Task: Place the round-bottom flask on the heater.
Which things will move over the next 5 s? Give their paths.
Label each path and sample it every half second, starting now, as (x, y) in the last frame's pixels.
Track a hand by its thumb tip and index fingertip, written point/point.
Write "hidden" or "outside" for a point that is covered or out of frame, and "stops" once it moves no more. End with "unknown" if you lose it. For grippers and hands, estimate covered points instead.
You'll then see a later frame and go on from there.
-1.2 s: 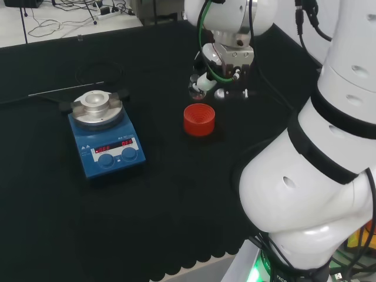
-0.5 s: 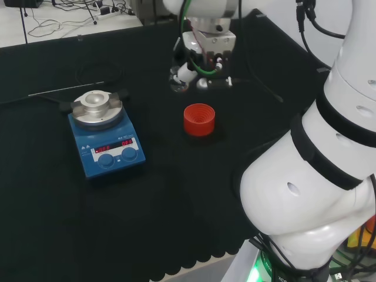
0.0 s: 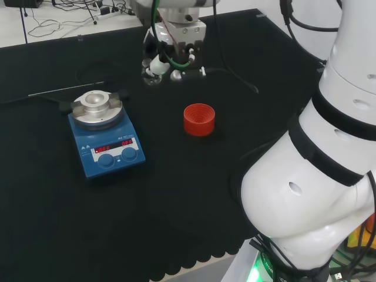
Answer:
clear glass round-bottom flask: (151, 75) (135, 73) (108, 80) (97, 85) (91, 90) (91, 91) (92, 91) (93, 91) stops
five-fingered robot hand: (150, 72)/(150, 61) (134, 71)/(133, 60) (107, 76)/(105, 65) (96, 80)/(94, 70) (90, 86)/(88, 75) (90, 87)/(87, 76) (91, 87)/(88, 76) (94, 86)/(91, 76) (98, 87)/(95, 76) stops

